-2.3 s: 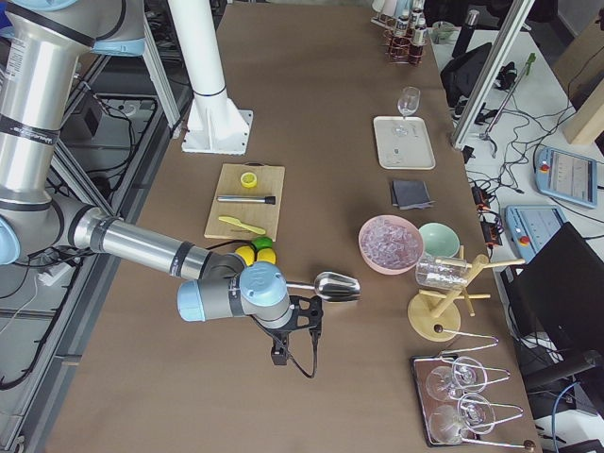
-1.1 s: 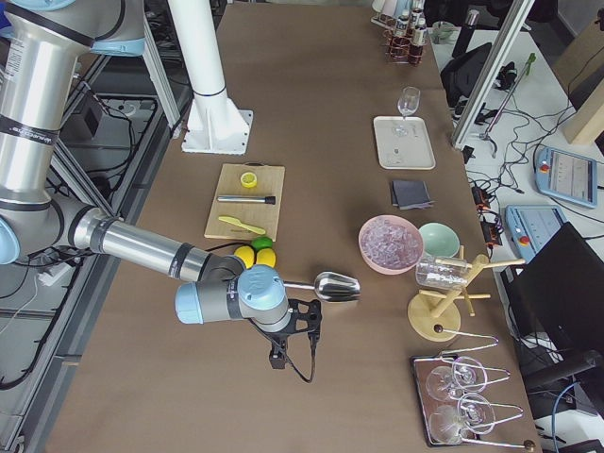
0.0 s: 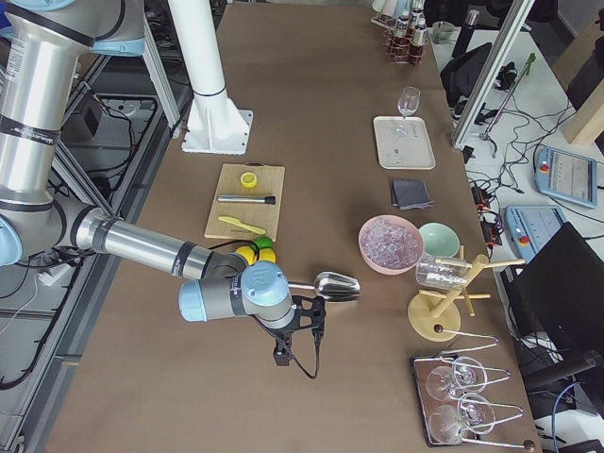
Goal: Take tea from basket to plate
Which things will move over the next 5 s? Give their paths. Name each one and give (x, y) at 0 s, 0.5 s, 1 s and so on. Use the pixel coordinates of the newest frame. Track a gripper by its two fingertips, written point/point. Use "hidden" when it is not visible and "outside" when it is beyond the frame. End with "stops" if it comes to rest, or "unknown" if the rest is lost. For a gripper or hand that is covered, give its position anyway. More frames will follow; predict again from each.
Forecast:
robot's right gripper: (292, 323)/(289, 357) (298, 318)/(294, 353) (323, 294)/(316, 326) (341, 274)/(335, 304) (339, 274)/(333, 304) stops

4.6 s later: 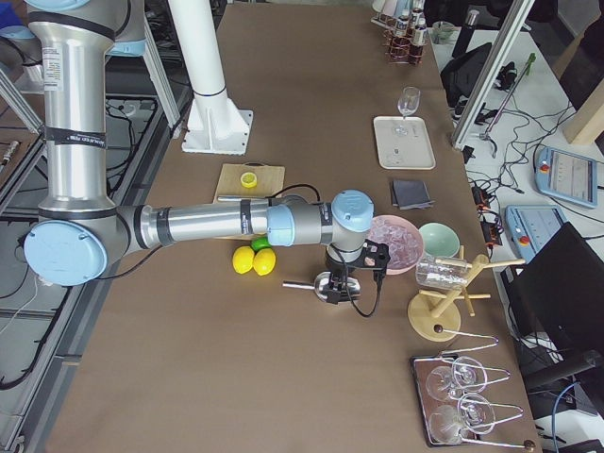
copper wire basket: (403, 39) (403, 39) (403, 39) (403, 39) (402, 38) (401, 36) (399, 37) (386, 49) (362, 71) (343, 90) (334, 100)
tea bottle with white cap: (417, 42) (417, 42) (417, 42) (417, 42) (416, 41) (415, 40) (414, 41) (401, 54) (376, 78) (356, 98) (348, 109)
tea bottle with white cap: (400, 34) (400, 34) (400, 34) (400, 34) (399, 33) (397, 32) (394, 32) (380, 44) (354, 65) (333, 83) (325, 92)
tea bottle with white cap: (415, 26) (415, 26) (415, 26) (415, 26) (414, 25) (412, 24) (409, 23) (397, 33) (375, 55) (357, 73) (348, 82)
robot's left gripper: outside outside outside outside outside outside outside outside (364, 15)/(370, 13) (344, 43)/(350, 42) (344, 58)/(350, 56)
robot's right gripper: (338, 270)/(332, 300) (338, 270)/(332, 300) (338, 270)/(333, 299) (337, 271)/(332, 301) (337, 272)/(332, 302) (337, 272)/(331, 302) (337, 274)/(331, 303) (336, 274)/(331, 303) (339, 264)/(336, 293) (342, 242)/(347, 270) (342, 228)/(353, 255)

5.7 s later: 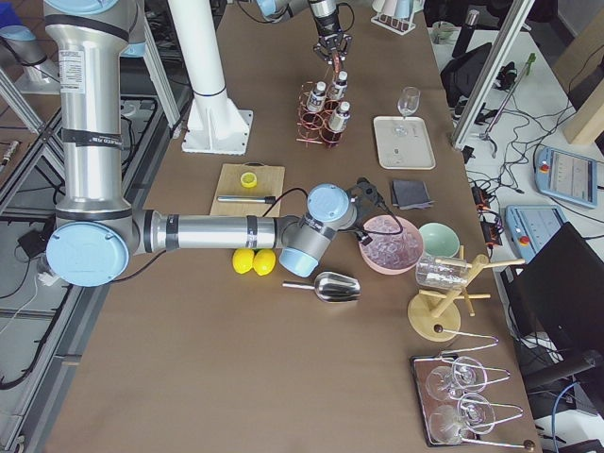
robot's left gripper: (336, 71)/(342, 70) (333, 74)/(339, 73) (330, 74)/(335, 72) (324, 73)/(330, 72) (322, 71)/(327, 69) stops
robot's right gripper: (346, 213)/(365, 235) (348, 206)/(371, 225) (348, 189)/(372, 204) (350, 164)/(375, 176) (341, 158)/(365, 167) (336, 153)/(359, 161) (335, 126)/(358, 133) (329, 100)/(351, 109) (322, 93)/(343, 103) (320, 97)/(339, 106) (321, 100)/(334, 105)

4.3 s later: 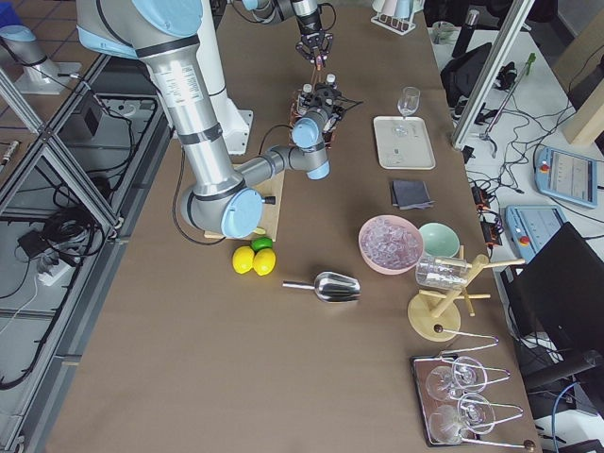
copper wire basket: (311, 116) (311, 116) (311, 116) (313, 115) (316, 110) (319, 102) (322, 95) (341, 77) (363, 53) (385, 27) (388, 24)
tea bottle with white cap: (326, 125) (324, 124) (324, 124) (329, 111) (349, 110) (373, 112) (397, 116) (426, 138) (419, 138) (410, 137) (403, 139)
tea bottle with white cap: (305, 108) (304, 108) (303, 108) (305, 108) (308, 102) (311, 95) (314, 87) (332, 70) (354, 47) (376, 23) (381, 19)
tea bottle with white cap: (328, 97) (327, 98) (327, 98) hidden hidden hidden (337, 80) (355, 62) (374, 41) (394, 20) (399, 17)
robot's left gripper: (319, 70)/(324, 68) (318, 70)/(324, 69) (318, 70)/(323, 68) (318, 70)/(324, 68) (318, 69)/(324, 68) (319, 64)/(325, 63) (329, 45)/(335, 44) (347, 27)/(352, 26) outside outside outside
robot's right gripper: (321, 96)/(341, 105) (319, 99)/(336, 106) (325, 99)/(332, 103) (332, 84)/(340, 88) (350, 54)/(359, 58) (370, 50)/(379, 54) (405, 84)/(414, 88) (435, 108)/(443, 112) (431, 109)/(437, 114) (418, 111)/(423, 117) (411, 113)/(416, 119)

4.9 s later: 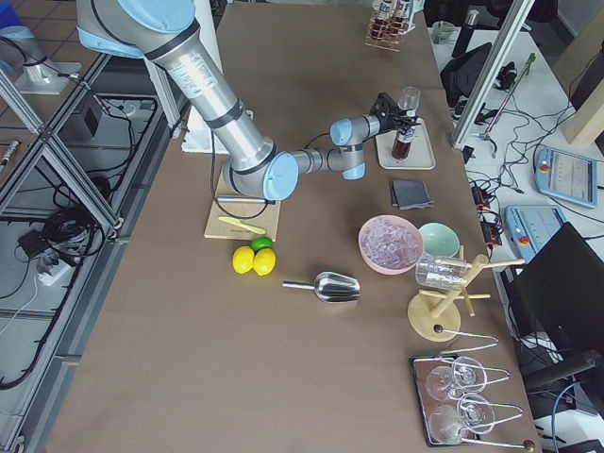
copper wire basket: (388, 24) (390, 26) (393, 28) (395, 30) stops
tea bottle with white cap: (380, 19) (384, 20) (387, 22) (389, 25) (391, 28) stops
robot's right gripper: (411, 113)/(417, 119) (411, 114)/(416, 119) (408, 109)/(420, 122) (419, 98)/(436, 112) (422, 111)/(442, 124) (413, 144)/(433, 157) (402, 194)/(419, 216) (368, 216)/(378, 244) (338, 246)/(340, 276) (320, 293)/(317, 325) (320, 303)/(316, 335)

